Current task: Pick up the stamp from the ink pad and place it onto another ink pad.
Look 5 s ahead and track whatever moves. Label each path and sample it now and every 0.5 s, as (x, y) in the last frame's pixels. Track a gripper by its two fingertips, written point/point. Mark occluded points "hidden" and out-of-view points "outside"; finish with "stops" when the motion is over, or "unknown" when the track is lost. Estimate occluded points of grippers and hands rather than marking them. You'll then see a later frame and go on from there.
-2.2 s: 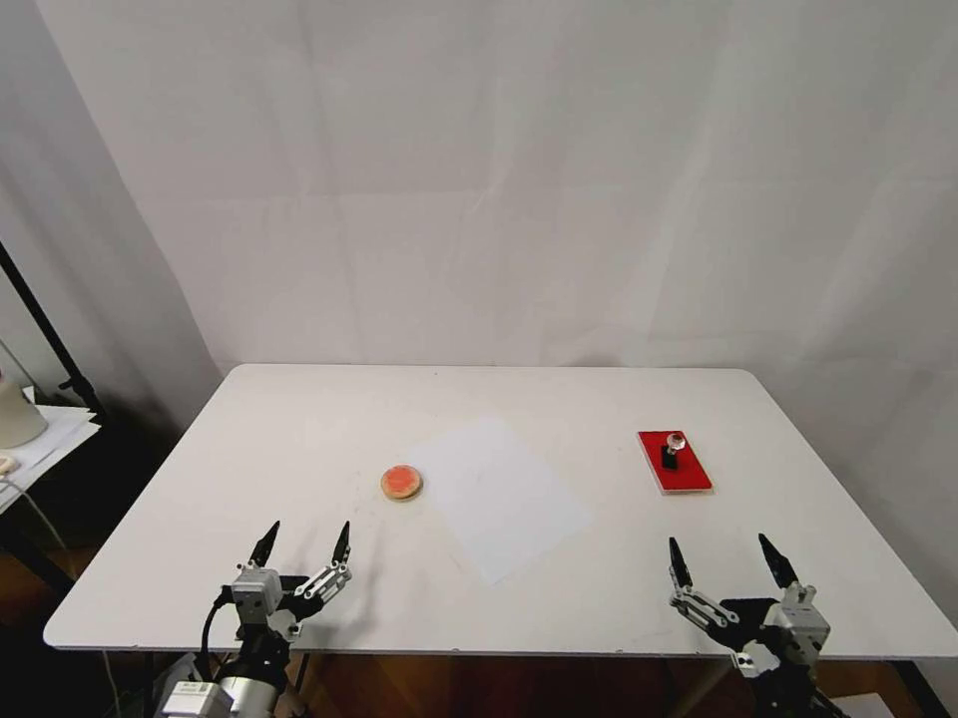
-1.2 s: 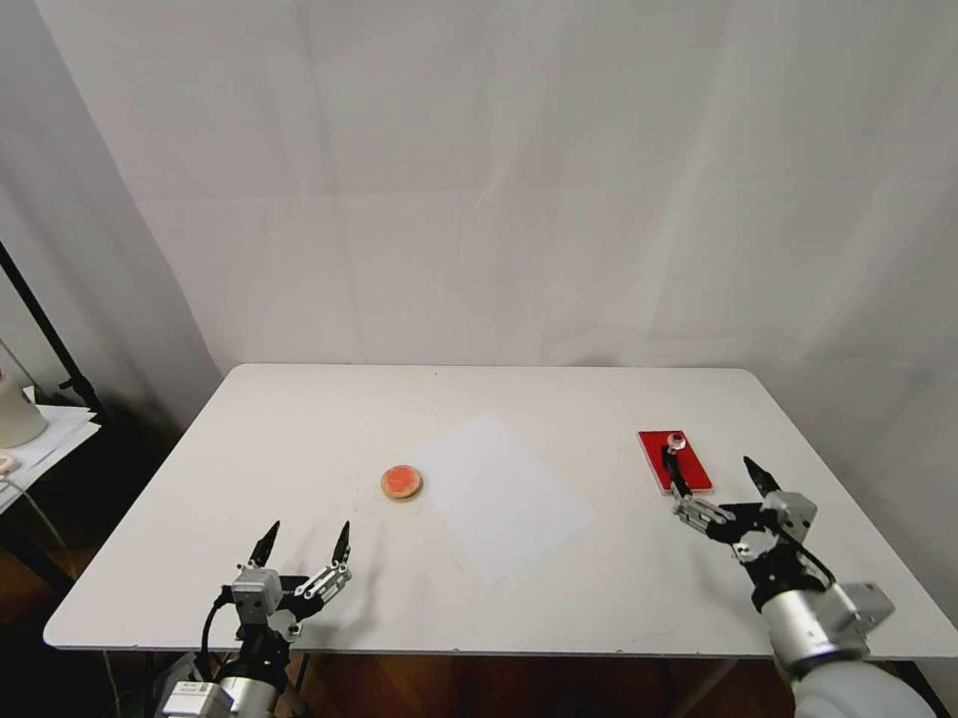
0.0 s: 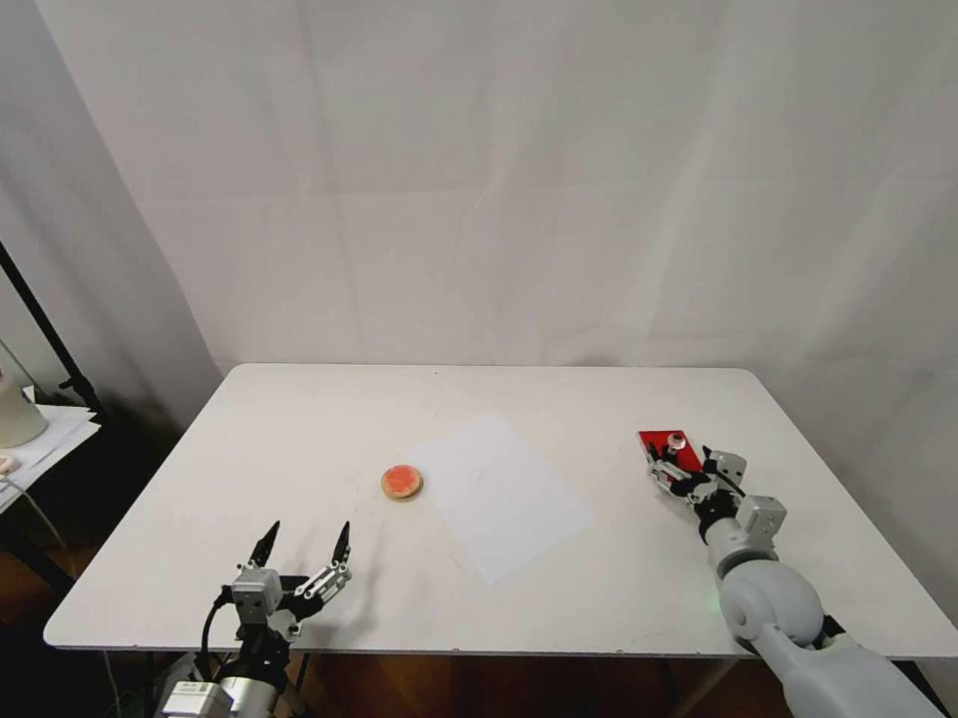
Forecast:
black stamp with silver top: (672, 450) (673, 452) (674, 455) (611, 439) (522, 445) (498, 453) (451, 441) (397, 454) (398, 464) stops
robot's right gripper: (707, 445)/(655, 439) (690, 444)/(667, 441) (673, 445)/(667, 445) (621, 398)/(615, 399) (501, 440)/(496, 442) (503, 459)/(499, 461) (450, 419)/(445, 422) (392, 445)/(387, 448) (391, 453)/(386, 456) (395, 459)/(390, 462) (403, 454)/(379, 471)

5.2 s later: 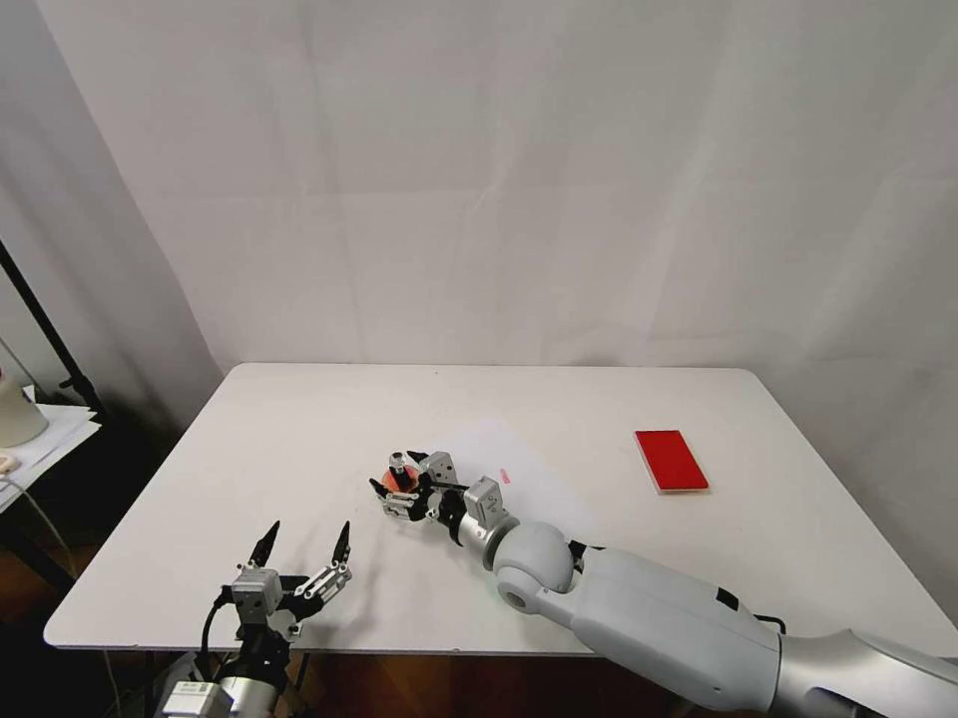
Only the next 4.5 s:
robot's right gripper: (408, 451)/(372, 476) (453, 454)/(406, 496) (657, 430)/(592, 457) (765, 538)/(681, 540) (760, 539)/(676, 542) stops

